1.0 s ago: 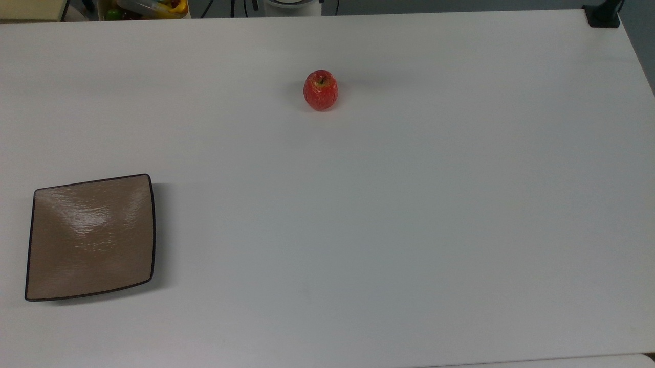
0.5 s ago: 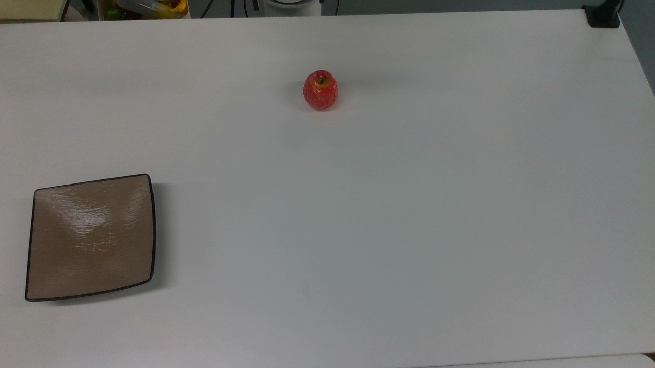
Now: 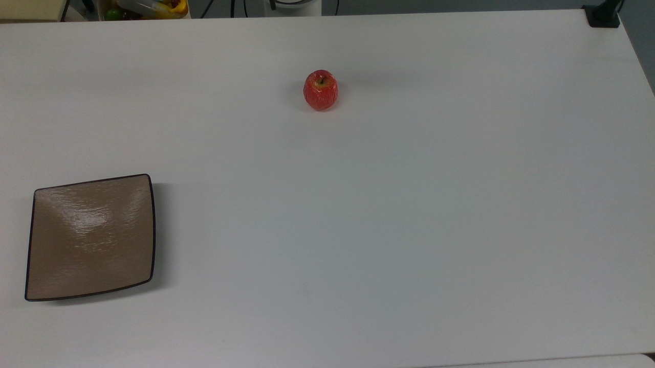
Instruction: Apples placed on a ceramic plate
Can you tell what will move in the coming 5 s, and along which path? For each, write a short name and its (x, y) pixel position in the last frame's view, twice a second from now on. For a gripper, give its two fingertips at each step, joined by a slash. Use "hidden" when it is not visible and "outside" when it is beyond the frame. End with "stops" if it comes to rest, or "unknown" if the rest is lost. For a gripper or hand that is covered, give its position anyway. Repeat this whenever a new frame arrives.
red apple: (320, 90) (320, 90) (320, 90) (320, 90) (320, 90) (317, 92) (317, 92) (310, 81) (279, 44) (244, 26) (180, 77)
black two-finger gripper: (273, 9)/(336, 0) (301, 8)/(353, 0) (301, 40)/(346, 22) (298, 73)/(338, 54) (298, 94)/(336, 75) (298, 106)/(334, 87) (302, 106)/(332, 88) (293, 96)/(325, 78) (259, 58)/(301, 45) (223, 39)/(271, 29) (159, 82)/(208, 82)

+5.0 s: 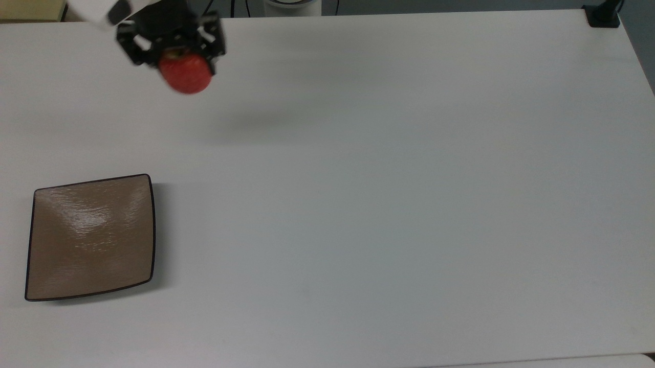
red apple: (185, 70) (117, 171) (105, 208) (101, 227) (98, 233) stops
black two-finger gripper: (164, 75)/(213, 75) (93, 171)/(144, 180) (83, 209)/(131, 218) (77, 228)/(126, 238) (68, 230)/(127, 239) (67, 201)/(129, 211) (91, 107)/(154, 117) outside outside outside (234, 16)/(301, 14)

